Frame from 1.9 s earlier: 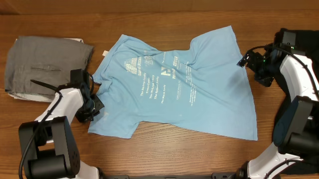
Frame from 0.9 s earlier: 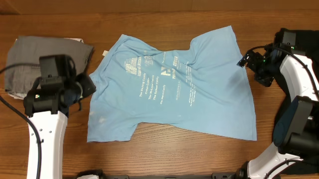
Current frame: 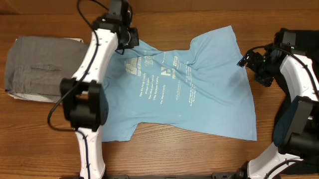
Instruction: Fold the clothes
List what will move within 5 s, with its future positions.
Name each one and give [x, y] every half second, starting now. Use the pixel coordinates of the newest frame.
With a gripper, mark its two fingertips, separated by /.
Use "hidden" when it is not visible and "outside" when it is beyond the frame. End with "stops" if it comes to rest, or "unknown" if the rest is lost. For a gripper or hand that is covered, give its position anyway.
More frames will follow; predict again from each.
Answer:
light blue printed T-shirt: [178, 88] [179, 88] [179, 89] [179, 89] [179, 89] [179, 89] [179, 89] [180, 90] [183, 92] stops
robot's left gripper: [131, 43]/[131, 43] [134, 57]/[135, 57] [133, 78]/[133, 78] [134, 40]/[137, 40] [135, 40]/[146, 39] [137, 49]/[147, 49] [142, 50]/[142, 50] [137, 48]/[137, 48] [149, 86]/[150, 86] [155, 104]/[158, 105] [152, 78]/[165, 78]

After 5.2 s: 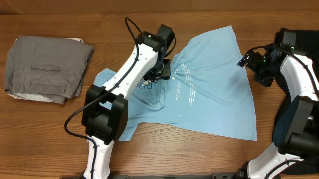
robot's left gripper: [152, 78]/[164, 77] [149, 75]/[161, 72] [153, 75]/[158, 74] [152, 77]/[159, 74] [157, 64]/[157, 64] [170, 74]/[170, 74] [180, 82]/[187, 83] [164, 77]/[168, 78] [174, 67]/[177, 67] [171, 66]/[175, 66] [166, 63]/[169, 63]

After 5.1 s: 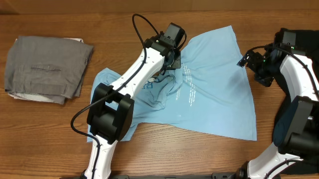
light blue printed T-shirt: [184, 92] [184, 92] [184, 92] [184, 92] [184, 92] [184, 92] [183, 90] [181, 88] stops
robot's left gripper: [167, 63]/[171, 63] [168, 66]/[174, 66] [169, 68]/[172, 68] [171, 67]/[171, 67] [171, 65]/[171, 65] [169, 49]/[169, 49] [138, 25]/[138, 25] [101, 19]/[125, 15] [141, 47]/[164, 46] [146, 57]/[164, 59] [149, 61]/[160, 64]

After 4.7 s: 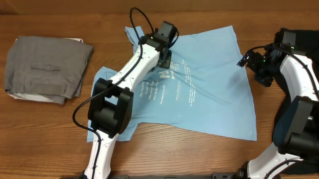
robot's left gripper: [148, 59]/[162, 61] [150, 60]/[161, 62] [150, 58]/[159, 60] [152, 61]/[152, 61] [109, 49]/[114, 49] [89, 47]/[109, 43] [98, 50]/[117, 46] [100, 88]/[122, 85] [113, 93]/[113, 93] [115, 104]/[115, 104] [117, 106]/[117, 106]
robot's right gripper: [237, 65]/[255, 78] [237, 65]/[255, 78] [237, 65]/[255, 78] [237, 65]/[255, 78] [237, 65]/[255, 78] [237, 65]/[255, 78] [237, 65]/[255, 78] [237, 65]/[255, 78] [232, 82]/[245, 93] [247, 100]/[262, 113] [243, 123]/[256, 137]

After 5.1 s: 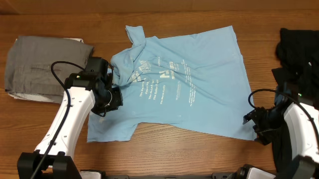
light blue printed T-shirt: [178, 86] [178, 86] [178, 86] [178, 86] [178, 86] [178, 86] [177, 83] [175, 79] [180, 93] [194, 133] [194, 152]
robot's left gripper: [117, 106]/[117, 106] [118, 106]/[118, 106] [109, 112]/[112, 111] [91, 134]/[102, 126] [84, 141]/[104, 128] [94, 134]/[101, 129] [108, 122]/[108, 122] [86, 74]/[86, 74] [50, 63]/[50, 63] outside outside
robot's right gripper: [243, 124]/[255, 139] [237, 128]/[246, 141] [240, 133]/[242, 135] [240, 133]/[241, 135] [239, 132]/[241, 135] [239, 132]/[241, 135] [247, 125]/[247, 125] [284, 86]/[284, 86] [316, 73]/[316, 73] outside outside

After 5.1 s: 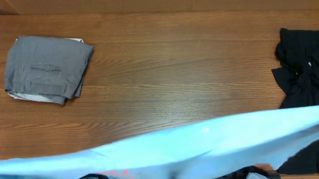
light blue printed T-shirt: [190, 150] [167, 117] [167, 99] [179, 91] stops
robot's left gripper: outside outside [53, 35]/[53, 35] [93, 31]/[93, 31] [92, 32]/[92, 32] [99, 36]/[99, 36] [104, 40]/[104, 40] [112, 36]/[116, 35] [108, 38]/[128, 30] [127, 52]/[143, 49] [140, 34]/[140, 34]
robot's right gripper: outside outside [307, 57]/[307, 57] [284, 46]/[284, 46] [282, 42]/[282, 42] [261, 41]/[261, 41] [244, 43]/[244, 43] [242, 36]/[245, 37] [237, 34]/[254, 45] [231, 66]/[247, 77] [242, 63]/[252, 70]

